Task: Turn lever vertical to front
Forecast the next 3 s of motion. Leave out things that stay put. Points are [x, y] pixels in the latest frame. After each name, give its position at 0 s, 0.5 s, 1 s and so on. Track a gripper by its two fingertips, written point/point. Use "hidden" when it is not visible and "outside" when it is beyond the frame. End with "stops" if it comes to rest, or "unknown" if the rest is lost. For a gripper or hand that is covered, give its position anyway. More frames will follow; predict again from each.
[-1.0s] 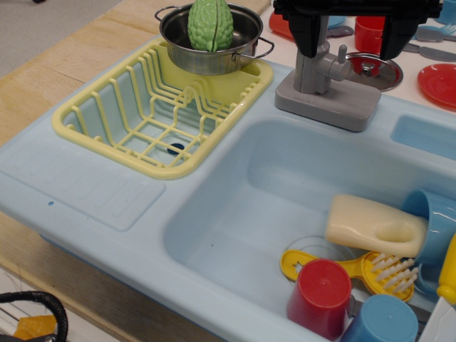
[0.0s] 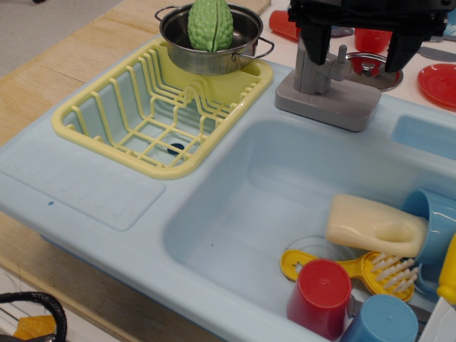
black robot gripper: [319, 64]/[391, 71] [327, 65]/[383, 71] [332, 66]/[359, 70] [331, 70]/[347, 72] [326, 81]/[338, 81] [302, 115]/[314, 115] [279, 149]/[291, 148]

